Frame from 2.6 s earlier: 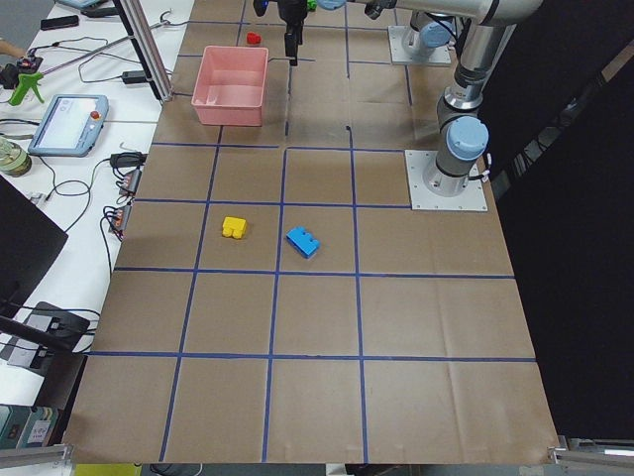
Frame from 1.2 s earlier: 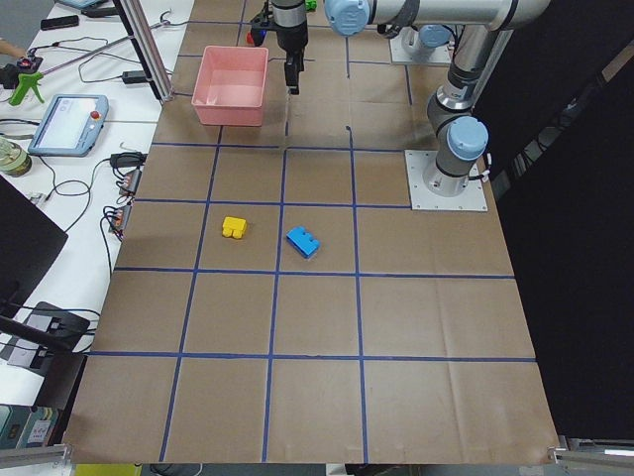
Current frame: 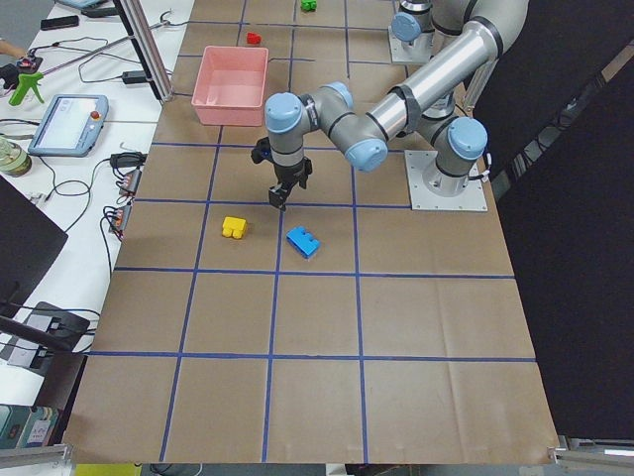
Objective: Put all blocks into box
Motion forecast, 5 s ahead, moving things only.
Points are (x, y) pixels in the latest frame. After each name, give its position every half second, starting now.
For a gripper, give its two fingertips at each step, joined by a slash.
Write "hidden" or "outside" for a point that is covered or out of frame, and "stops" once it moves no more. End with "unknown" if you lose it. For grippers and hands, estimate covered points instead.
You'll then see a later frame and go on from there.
blue block: (303, 241) (303, 241) (303, 241) (303, 241) (302, 241) (299, 239) (293, 233) (272, 195) (253, 155) (240, 112) (231, 83)
right gripper: (278, 209)/(299, 192) (281, 247)/(307, 233) (284, 249)/(308, 235) (286, 249)/(309, 235) (288, 249)/(310, 235) (285, 245)/(307, 233) (280, 236)/(301, 225) (258, 198)/(280, 187) (240, 158)/(262, 147) (227, 114)/(249, 104) (221, 94)/(242, 84)

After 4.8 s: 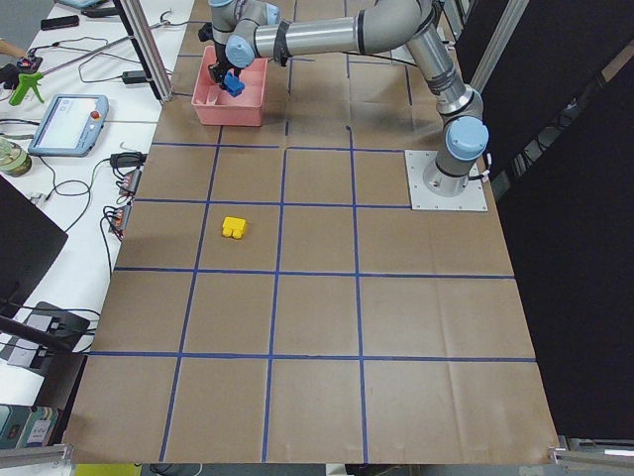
blue block: (231, 83) hidden hidden hidden hidden (234, 103) (234, 103) hidden hidden hidden (234, 103)
yellow block: (234, 227) (234, 227) (234, 227) (234, 227) (234, 227) (234, 227) (234, 225) (233, 212) (232, 199) (232, 185) (234, 127)
green block: hidden hidden hidden hidden hidden (250, 53) (252, 80) (252, 82) stops
right gripper: (219, 84)/(240, 75) (226, 113)/(246, 101) (233, 142)/(252, 127) (236, 173)/(255, 155) (230, 207)/(246, 189) (225, 236)/(239, 218) (226, 239)/(238, 219) (226, 222)/(237, 205) (226, 206)/(236, 191) (226, 188)/(235, 176) (228, 127)/(239, 118)

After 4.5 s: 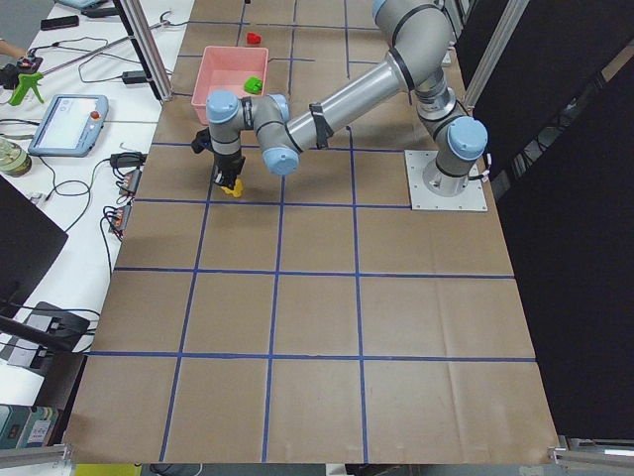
yellow block: (232, 186) (234, 128) (234, 95) (234, 80) (237, 77) stops
red block: (254, 39) hidden hidden (254, 39) hidden hidden hidden hidden (248, 14) (242, 43) (236, 72)
right gripper: (226, 189)/(235, 178) (228, 128)/(239, 119) (228, 93)/(242, 86) (229, 78)/(247, 71) (236, 75)/(258, 67) (246, 72)/(270, 63) (264, 72)/(279, 63) (281, 72)/(289, 62) (292, 71)/(294, 61) stops

